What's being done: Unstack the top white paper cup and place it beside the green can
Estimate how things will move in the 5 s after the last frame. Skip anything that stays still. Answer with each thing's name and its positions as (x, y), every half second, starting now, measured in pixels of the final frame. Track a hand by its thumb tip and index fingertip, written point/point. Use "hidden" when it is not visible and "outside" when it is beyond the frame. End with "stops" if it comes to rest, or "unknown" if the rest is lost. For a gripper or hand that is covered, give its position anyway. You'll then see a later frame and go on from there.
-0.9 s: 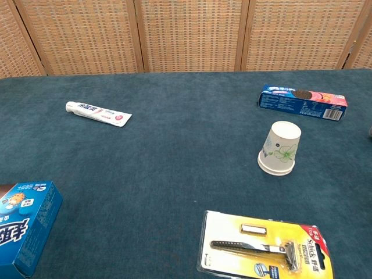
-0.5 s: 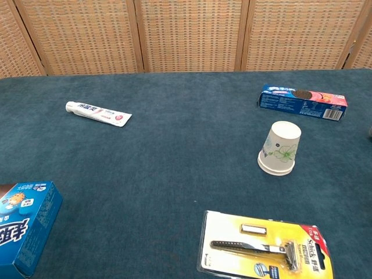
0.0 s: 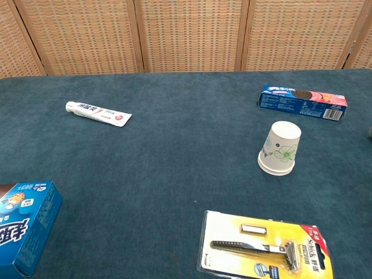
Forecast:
five-fingered robot hand: outside (365, 133)/(356, 84) (330, 143)/(294, 96) (306, 149)/(263, 112) (305, 145)/(269, 117) (307, 141)/(275, 115) (302, 138)/(273, 113) (301, 141)/(273, 116) (299, 143)/(274, 118) (295, 145)/(272, 122) (296, 140)/(277, 118)

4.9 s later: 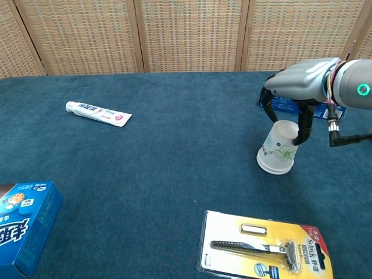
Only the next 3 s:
white paper cup with green flower: (279, 146) (284, 129) (287, 101) (315, 90) (345, 111) (359, 141) (363, 148)
five-fingered robot hand: (295, 144)/(277, 122) (300, 126)/(280, 104) (305, 98)/(283, 75) (332, 86)/(310, 64) (362, 108)/(343, 87) (371, 139)/(361, 117) (371, 134)/(354, 90)

